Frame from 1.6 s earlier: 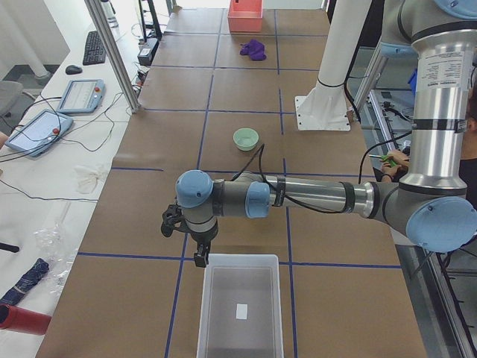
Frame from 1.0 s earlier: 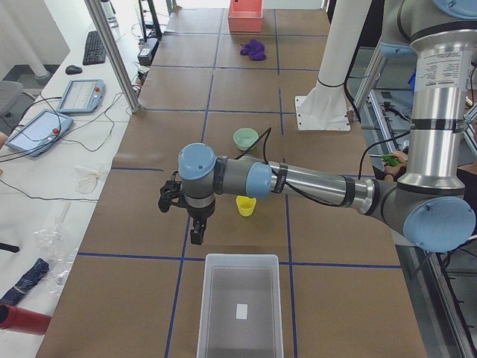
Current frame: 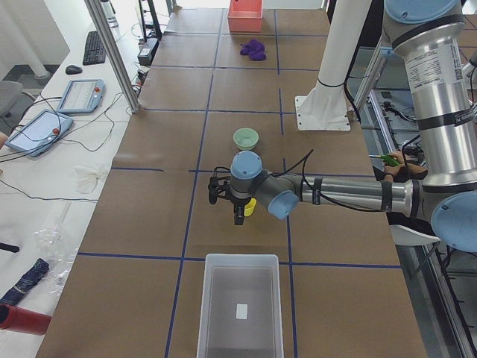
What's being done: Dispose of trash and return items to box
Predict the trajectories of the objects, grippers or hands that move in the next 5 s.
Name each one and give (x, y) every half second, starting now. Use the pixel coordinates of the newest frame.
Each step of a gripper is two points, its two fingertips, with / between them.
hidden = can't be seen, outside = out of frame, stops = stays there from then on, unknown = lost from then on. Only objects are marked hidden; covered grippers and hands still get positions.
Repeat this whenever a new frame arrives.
yellow cup: (246, 205) (246, 205) (246, 205) (246, 205) (246, 205) (243, 196) (239, 188) (228, 182) (213, 188) (198, 195) (185, 206)
robot's left gripper: (236, 221)/(237, 199) (243, 221)/(242, 200) (245, 222)/(245, 201) (246, 222)/(246, 203) (244, 215)/(244, 208) (244, 203)/(244, 202) (243, 195)/(243, 195) (229, 190)/(229, 189) (210, 187)/(210, 187) (190, 196)/(190, 195) (178, 214)/(179, 213)
robot's right gripper: (237, 3)/outside (237, 3)/outside (237, 3)/outside (237, 3)/outside (238, 3)/outside (237, 3)/outside (238, 7)/(239, 3) (242, 19)/(242, 14) (246, 34)/(245, 29) (250, 43)/(248, 38) (253, 49)/(251, 43)

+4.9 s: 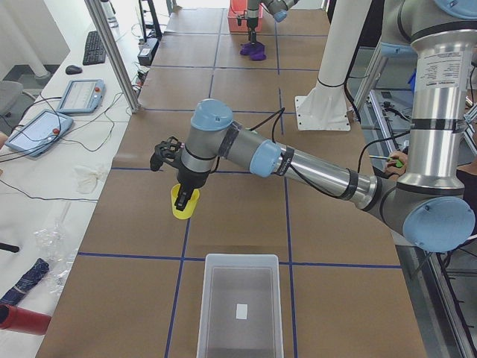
yellow cup: (185, 201) (187, 230) (188, 259) (198, 274) (214, 278) (230, 282) (237, 284) stops
purple cloth: (253, 50) (253, 49) (253, 49) (251, 42) (247, 29) (243, 16) (241, 8) (241, 3) (242, 1) (244, 1) (246, 3)
robot's left gripper: (180, 209)/(180, 208) (174, 236)/(174, 235) (178, 268)/(178, 267) (200, 290)/(200, 288) (224, 282)/(224, 281) (232, 286)/(232, 285) (234, 292)/(235, 290) (221, 290)/(228, 269) (204, 249)/(213, 225) (214, 200)/(219, 178) (223, 176)/(226, 156)
robot's right gripper: (253, 48)/(251, 42) (254, 50)/(253, 45) (254, 47)/(254, 47) (251, 38)/(251, 38) (246, 23)/(246, 22) (244, 8)/(244, 8) outside outside outside outside outside

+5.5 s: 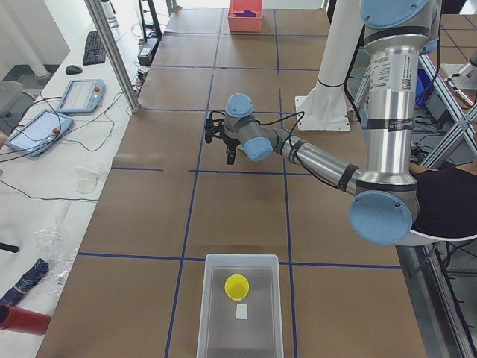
light green bowl: (245, 139) (245, 139) (245, 139) (245, 139) (245, 139) (240, 136) (231, 130) (220, 135) (207, 155) (194, 174) (201, 216)
robot's left gripper: (229, 162)/(230, 143) (238, 153)/(238, 135) (242, 148)/(240, 132) (246, 155)/(244, 141) (247, 156)/(246, 146) (247, 151)/(247, 151) (239, 141)/(239, 140) (220, 141)/(220, 140) (204, 157)/(204, 156) (189, 181)/(189, 181) (181, 221)/(182, 221)
robot's right gripper: outside outside (243, 1)/outside (243, 4)/outside (243, 5)/outside (243, 5)/outside (243, 5)/outside (242, 5)/(242, 0) (237, 6)/(238, 1) stops

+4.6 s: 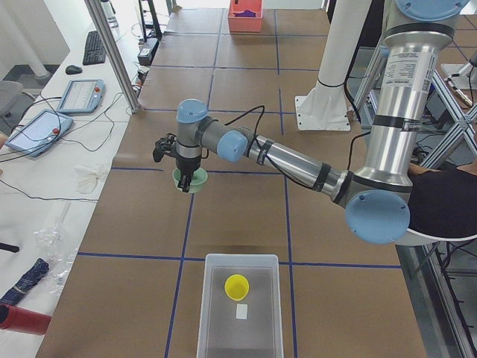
light green bowl: (190, 180) (205, 231) (220, 282) (233, 325) (239, 341) stops
robot's left gripper: (186, 190)/(186, 190) (181, 240)/(181, 239) (198, 310)/(198, 309) (229, 340)/(229, 339) (229, 346)/(232, 327) (212, 313)/(217, 282) (209, 270)/(213, 241) (203, 253)/(207, 226) stops

